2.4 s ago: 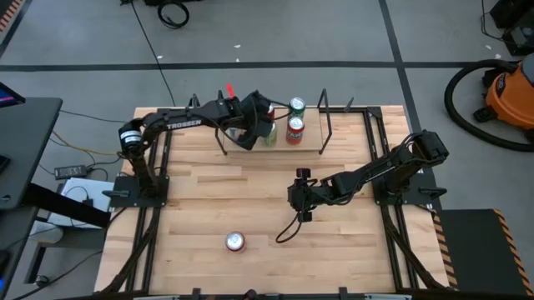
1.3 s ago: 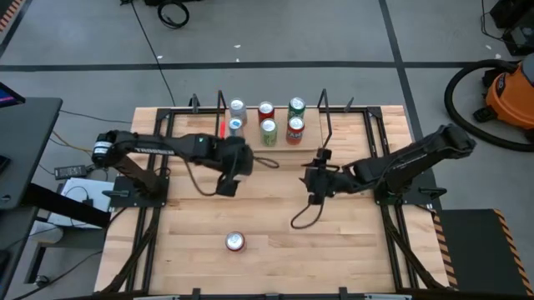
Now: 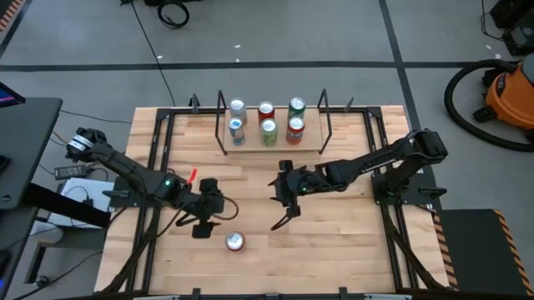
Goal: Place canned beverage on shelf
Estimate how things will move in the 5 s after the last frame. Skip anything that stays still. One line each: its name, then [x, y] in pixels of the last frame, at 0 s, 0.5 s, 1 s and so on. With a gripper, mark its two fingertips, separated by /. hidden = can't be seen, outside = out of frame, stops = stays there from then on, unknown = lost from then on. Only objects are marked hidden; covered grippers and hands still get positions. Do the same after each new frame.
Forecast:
robot's left gripper: [224, 202]/[222, 223] [223, 227]/[221, 248] [221, 231]/[220, 254] [220, 227]/[222, 248] [223, 221]/[227, 246] [227, 224]/[231, 248] [230, 219]/[236, 243] [233, 225]/[239, 249] [234, 226]/[240, 250] [235, 232]/[233, 258] [237, 231]/[233, 257]
robot's right gripper: [271, 198]/[269, 185] [269, 207]/[267, 195] [270, 209]/[269, 196] [272, 213]/[271, 200] stops

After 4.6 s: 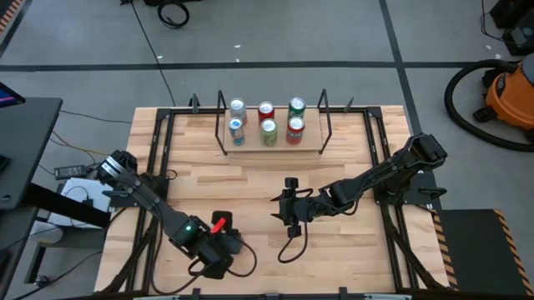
robot's left gripper: [234, 232]/[231, 259] [238, 230]/[234, 256] [237, 234]/[231, 258] [241, 231]/[234, 249] [254, 213]/[241, 226] [263, 203]/[247, 213] [265, 200]/[248, 214] [259, 203]/[246, 222] [231, 207]/[225, 231] [231, 209]/[225, 230] [225, 200]/[223, 221]
robot's right gripper: [271, 214]/[271, 201] [271, 214]/[271, 201] [271, 215]/[271, 201] [273, 214]/[272, 201] [288, 213]/[288, 200] [293, 220]/[294, 207] [293, 222]/[295, 209] [285, 219]/[286, 206] [271, 216]/[271, 202] [265, 213]/[264, 196] [253, 214]/[251, 198]

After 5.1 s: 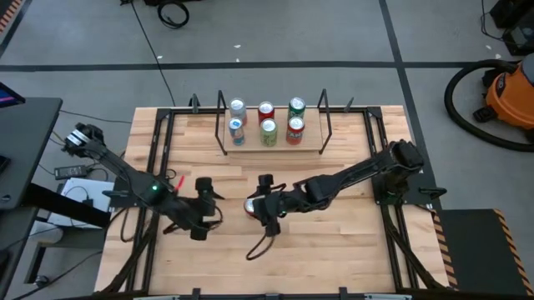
robot's left gripper: [225, 199]/[223, 221] [227, 193]/[228, 214] [223, 188]/[228, 208] [220, 188]/[225, 206] stops
robot's right gripper: [251, 214]/[248, 198] [247, 214]/[245, 190] [250, 219]/[246, 196] [252, 217]/[248, 196] [255, 212]/[251, 194] [262, 201]/[258, 182] [272, 193]/[268, 174] [281, 182]/[278, 164] [294, 169]/[295, 151] [301, 156]/[303, 139] [306, 147]/[308, 130]

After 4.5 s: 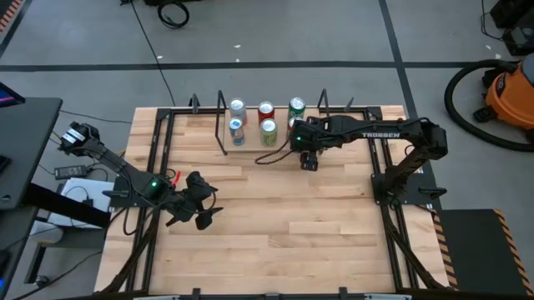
robot's left gripper: [218, 190]/[223, 209] [218, 190]/[223, 209] [219, 190]/[223, 209] [219, 190]/[223, 209] [219, 190]/[223, 209] [219, 190]/[223, 209] [219, 191]/[223, 209] [219, 189]/[222, 209] [214, 165]/[221, 186] [212, 164]/[216, 186] [209, 169]/[208, 191]
robot's right gripper: [301, 156]/[303, 139] [306, 147]/[308, 130] [307, 140]/[310, 123] [305, 139]/[306, 122] [305, 140]/[303, 123] [305, 141]/[304, 123] [305, 138]/[305, 117] [302, 132]/[302, 111] [307, 121]/[311, 101] [318, 127]/[324, 109] [336, 129]/[342, 113]

